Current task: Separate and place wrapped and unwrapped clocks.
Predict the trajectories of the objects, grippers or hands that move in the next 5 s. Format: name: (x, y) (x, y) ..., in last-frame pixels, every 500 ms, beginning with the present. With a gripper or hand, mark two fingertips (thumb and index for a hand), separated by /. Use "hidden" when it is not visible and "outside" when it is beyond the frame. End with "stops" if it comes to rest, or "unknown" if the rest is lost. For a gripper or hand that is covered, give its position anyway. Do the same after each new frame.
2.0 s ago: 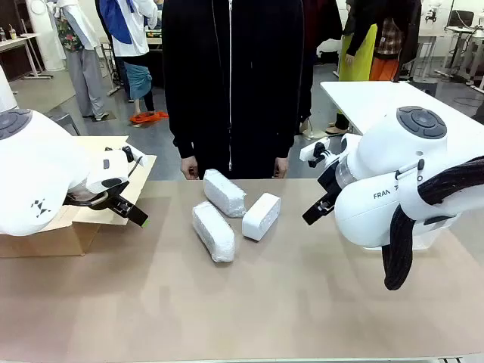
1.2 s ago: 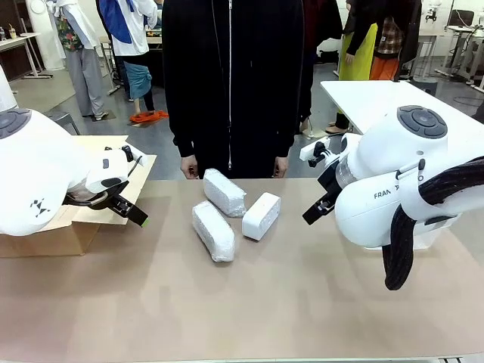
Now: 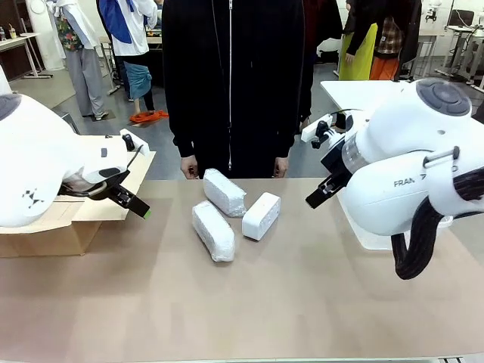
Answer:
hand on the left: (196, 175)/(194, 178) (196, 175)/(194, 178) (196, 175)/(194, 178) (196, 175)/(194, 178) (196, 175)/(194, 178) (196, 175)/(194, 178) (196, 175)/(194, 178) (197, 175)/(195, 178) (198, 174)/(196, 178) (200, 171)/(198, 175) (202, 166)/(200, 170)
hand on the right: (275, 173)/(278, 178) (275, 173)/(278, 178) (275, 173)/(278, 178) (275, 173)/(278, 178) (275, 173)/(278, 178) (275, 173)/(278, 178) (275, 173)/(278, 178) (275, 171)/(278, 176) (272, 158)/(279, 165) (267, 153)/(277, 164) (263, 159)/(272, 176)
robot's left gripper: (146, 214)/(121, 197) (111, 189)/(86, 169) (50, 165)/(34, 137) (3, 175)/(2, 142) outside outside stops
robot's right gripper: (334, 182)/(310, 202) (351, 163)/(328, 186) (369, 140)/(354, 166) (381, 137)/(381, 161) (393, 134)/(402, 157) (393, 133)/(405, 154) stops

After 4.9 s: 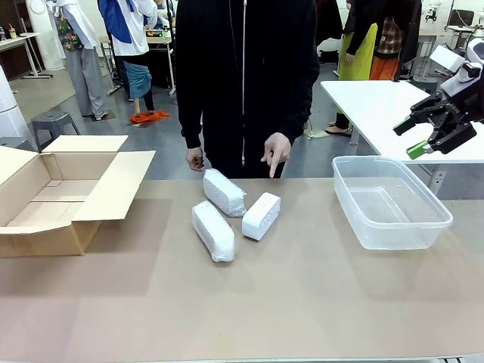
hand on the right: (262, 160)/(271, 177) (264, 156)/(275, 173) (262, 154)/(275, 170) (260, 154)/(273, 170) (257, 153)/(270, 169) (255, 152)/(267, 168) stops
robot's right gripper: (396, 133)/(408, 155) (396, 133)/(408, 155) (396, 133)/(408, 155) (391, 132)/(403, 154) (373, 128)/(379, 149) (332, 150)/(345, 172) (305, 165)/(322, 187) (280, 181)/(296, 204) (283, 188)/(301, 211) (283, 184)/(302, 206) (283, 184)/(302, 206)

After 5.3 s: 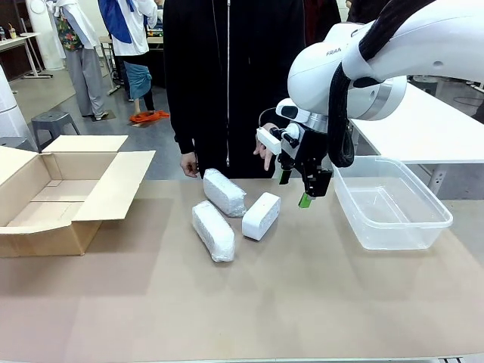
robot's right gripper: (283, 184)/(302, 206) (273, 184)/(291, 206) (252, 190)/(272, 210) (254, 192)/(277, 211) (246, 203)/(271, 220) (250, 205)/(275, 220) (248, 205)/(274, 219) (252, 209)/(278, 221) (256, 212)/(274, 221) (263, 216)/(264, 217) (258, 213)/(268, 218)

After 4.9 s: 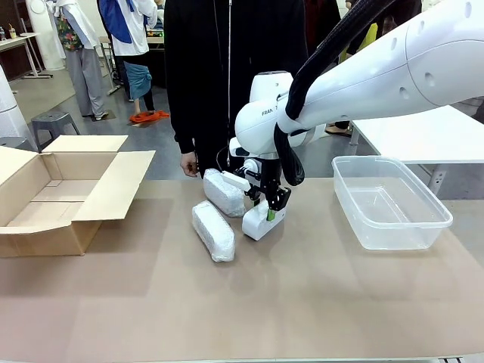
unwrapped white clock: (264, 218) (261, 208) (265, 198) (269, 188) (271, 182) stops
robot's right gripper: (257, 212)/(269, 219) (259, 205)/(260, 205) (265, 184)/(275, 188) (250, 166)/(264, 173) (262, 175)/(276, 181) stops

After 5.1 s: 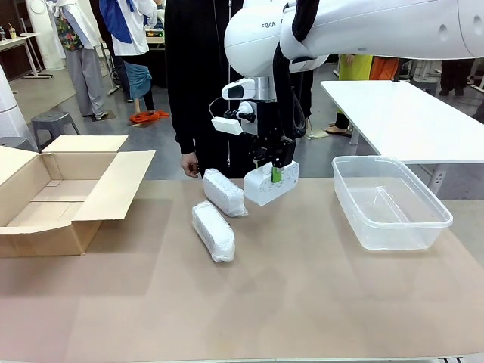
unwrapped white clock: (271, 182) (289, 197) (313, 213) (325, 216) (329, 208) (338, 198) (348, 185) (357, 185) (365, 188) (371, 188) (370, 194)
robot's right gripper: (262, 175)/(276, 181) (275, 188)/(287, 193) (309, 213)/(317, 215) (316, 208)/(322, 208) (319, 203)/(323, 203) (331, 194)/(332, 193) (341, 180)/(341, 180) (354, 179)/(352, 179) (359, 185)/(356, 184) (368, 182)/(365, 181) (366, 187)/(362, 186)

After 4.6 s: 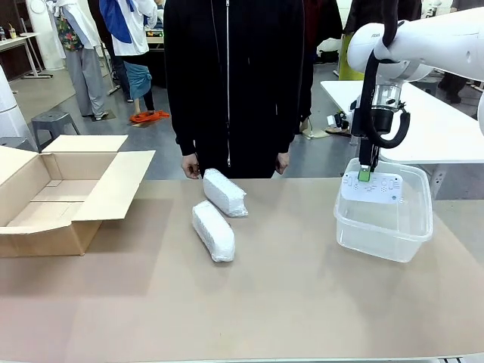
unwrapped white clock: (371, 188) (370, 195) (377, 211) (377, 213) (377, 214) (387, 208) (393, 200) (388, 199) (386, 202) stops
robot's right gripper: (368, 182)/(364, 181) (366, 189)/(362, 188) (373, 205)/(369, 204) (372, 207)/(369, 207) (372, 208)/(369, 208) (374, 206)/(370, 207) (395, 194)/(389, 197) (390, 182)/(380, 187) (391, 180)/(378, 186) (394, 178)/(380, 185) (408, 174)/(391, 179)

